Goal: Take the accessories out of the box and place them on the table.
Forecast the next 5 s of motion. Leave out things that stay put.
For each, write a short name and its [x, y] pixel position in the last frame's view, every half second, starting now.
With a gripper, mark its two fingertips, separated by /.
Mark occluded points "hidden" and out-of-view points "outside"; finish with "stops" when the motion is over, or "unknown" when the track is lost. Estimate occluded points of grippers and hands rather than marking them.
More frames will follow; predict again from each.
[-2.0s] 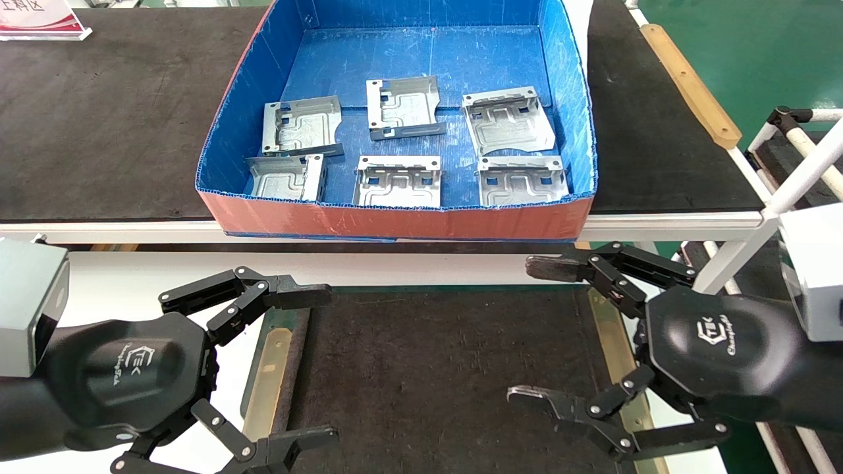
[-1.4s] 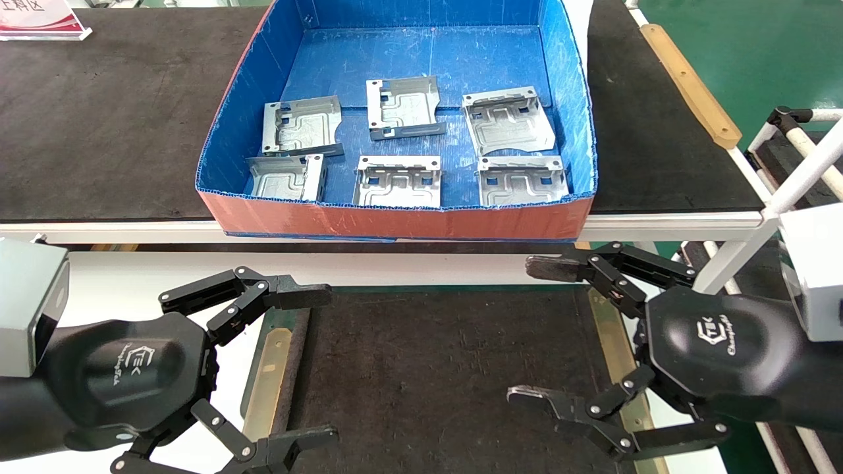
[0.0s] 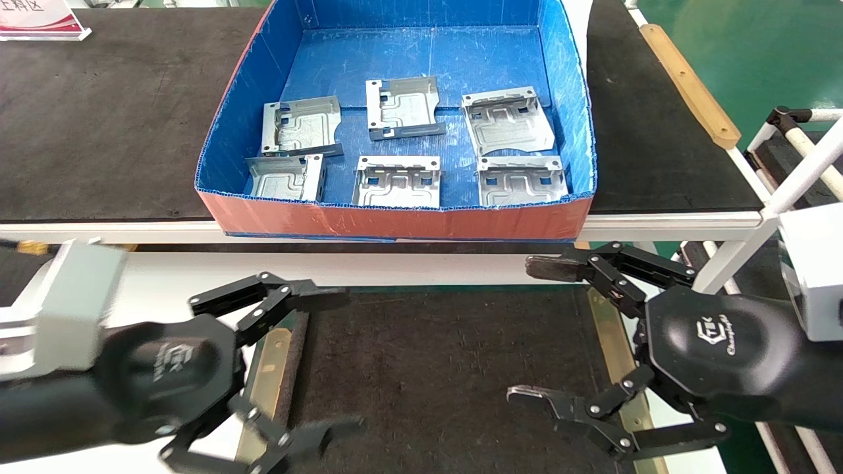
robot's left gripper: [353, 381]/[341, 289] [384, 289]/[357, 227] [387, 186]/[349, 145] [387, 121]/[344, 93] [394, 102]/[350, 80] [393, 104]/[349, 86] [387, 103]/[342, 88] [387, 103]/[345, 88] [382, 100]/[354, 90] [374, 97]/[363, 93] [365, 88]/[358, 86]
robot's right gripper: [549, 376]/[556, 280] [549, 376]/[556, 280] [549, 376]/[556, 280] [549, 376]/[556, 280] [549, 376]/[556, 280] [549, 376]/[556, 280] [549, 376]/[556, 280] [546, 372]/[553, 282] [537, 354]/[542, 293] [531, 333]/[534, 309] [531, 324]/[532, 317]

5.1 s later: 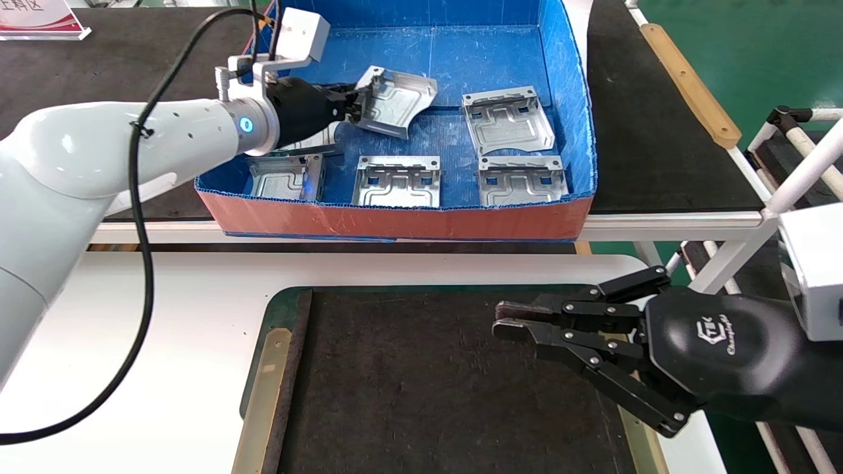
stamped metal bracket: [393, 101] [373, 92] [354, 83] [393, 178] [427, 298] [465, 323] [504, 349] [522, 356] [528, 350] [537, 356] [547, 364]
robot's left gripper: [362, 83]/[356, 81] [348, 69]/[342, 66] [328, 70]/[322, 65] [369, 143]/[366, 135] [411, 239]/[410, 229] [453, 318]/[453, 308] [496, 323]/[495, 315] [516, 316]/[514, 308] [514, 314]/[512, 306] [524, 314]/[522, 306] [532, 324]/[531, 316]
robot's right gripper: [531, 324]/[532, 317] [531, 335]/[534, 308] [537, 356]/[544, 291] [546, 372]/[553, 281] stops

